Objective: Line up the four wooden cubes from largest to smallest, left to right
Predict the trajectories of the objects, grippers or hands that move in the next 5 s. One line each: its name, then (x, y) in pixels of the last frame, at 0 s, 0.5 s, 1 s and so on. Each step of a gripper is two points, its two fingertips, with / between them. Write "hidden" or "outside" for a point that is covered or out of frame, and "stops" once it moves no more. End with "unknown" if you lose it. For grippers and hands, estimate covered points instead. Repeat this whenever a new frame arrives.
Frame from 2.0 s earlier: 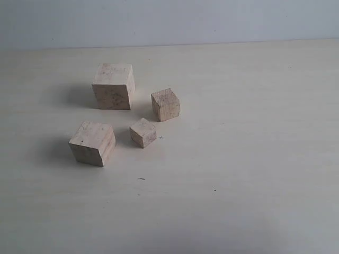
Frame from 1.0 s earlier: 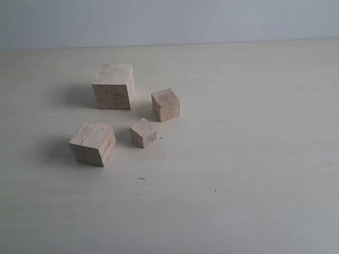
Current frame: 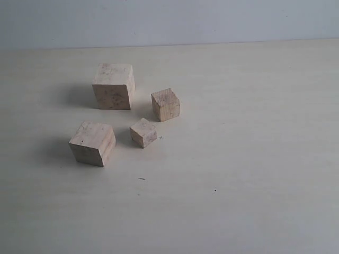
largest wooden cube: (114, 87) (114, 87) (114, 87) (114, 87) (114, 87) (114, 87) (114, 87) (115, 88) (115, 88) (66, 88) (31, 102)
robot's right gripper: outside (155, 39)/(155, 39) (84, 44)/(91, 44) (64, 66)/(115, 62) (94, 65)/(141, 68) (85, 57)/(131, 65) (86, 60)/(131, 68) (90, 57)/(135, 60) (94, 75)/(137, 71) (92, 63)/(128, 57) (9, 100)/(35, 75)

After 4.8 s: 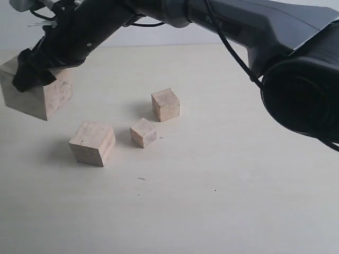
largest wooden cube: (36, 87) (24, 124) (70, 130) (88, 122) (94, 121) (98, 122) (95, 124) stops
second-largest wooden cube: (93, 143) (93, 143) (112, 142) (131, 140) stops
smallest wooden cube: (143, 133) (143, 133) (143, 133) (157, 129) stops
robot's right gripper: (17, 85)/(48, 65) (4, 133)/(25, 102) (62, 140)/(72, 109) (80, 132)/(90, 103) (82, 135)/(90, 106) (95, 131)/(103, 104) (90, 133)/(97, 106) (80, 118)/(89, 89) (102, 96)/(110, 65) (134, 143)/(139, 114) (134, 150)/(139, 121)

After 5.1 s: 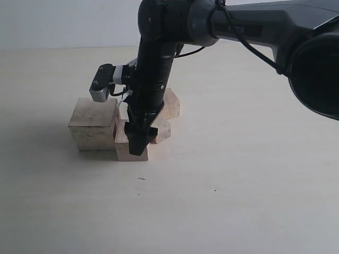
second-largest wooden cube: (132, 140) (131, 138) (131, 126) stops
robot's right gripper: (135, 154)/(140, 125) (134, 151)/(138, 128) (136, 139)/(139, 115) (135, 139)/(137, 116) (133, 141)/(134, 118) (132, 142)/(134, 118) (130, 146)/(134, 111) (140, 83)/(161, 48) (150, 88)/(183, 65) (149, 99)/(183, 83) (156, 108)/(178, 96)

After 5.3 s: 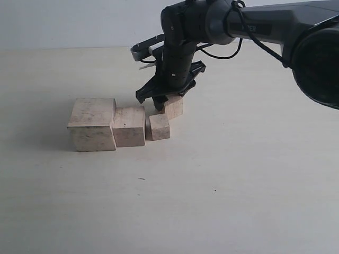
second-smallest wooden cube: (169, 103) (174, 115) (169, 120) (168, 124) (171, 127) (170, 135) (172, 133) (174, 125) (172, 111) (164, 125) (161, 126)
smallest wooden cube: (159, 127) (157, 133) (153, 142) (150, 147) (149, 148) (145, 151) (142, 153) stops
robot's right gripper: (158, 109)/(178, 99) (162, 121)/(182, 111) (160, 130)/(179, 120) (159, 132)/(179, 122) (160, 131)/(181, 121) (156, 135)/(175, 125) (159, 144)/(177, 132) (170, 131)/(181, 114) (175, 123)/(171, 102) (166, 138)/(161, 118) (161, 138)/(156, 118)

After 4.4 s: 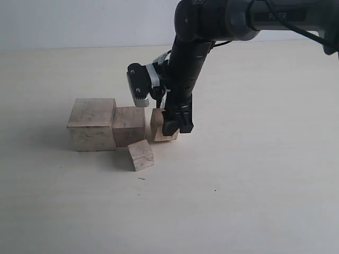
second-smallest wooden cube: (165, 125) (162, 125) (159, 126) stops
smallest wooden cube: (141, 155) (141, 155) (141, 155) (141, 155) (141, 155) (141, 155) (141, 155) (141, 155) (141, 155) (145, 159) (147, 116)
robot's right gripper: (167, 135)/(161, 115) (162, 138)/(157, 118) (158, 137)/(154, 117) (156, 140)/(155, 113) (151, 120)/(163, 97) (118, 139)/(142, 129) (121, 173)/(158, 158) (125, 169)/(162, 155) (118, 161)/(155, 149) (123, 168)/(156, 157) (125, 138)/(149, 125)

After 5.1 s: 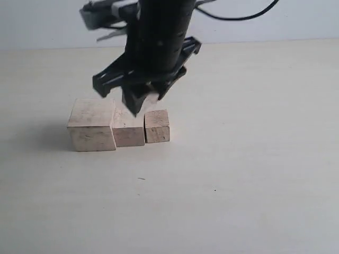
smallest wooden cube: (146, 100) (182, 102) (213, 106) (207, 128) (198, 129) (189, 122) (184, 124) (179, 125) stops
robot's right gripper: (128, 118)/(152, 105) (223, 93)/(230, 75) (216, 116)/(218, 98) (214, 139)/(212, 122) (202, 130)/(196, 112) (199, 132)/(194, 115) (191, 135)/(187, 118) (187, 137)/(184, 119) (187, 142)/(185, 122) (191, 134)/(190, 111) (198, 125)/(200, 102)

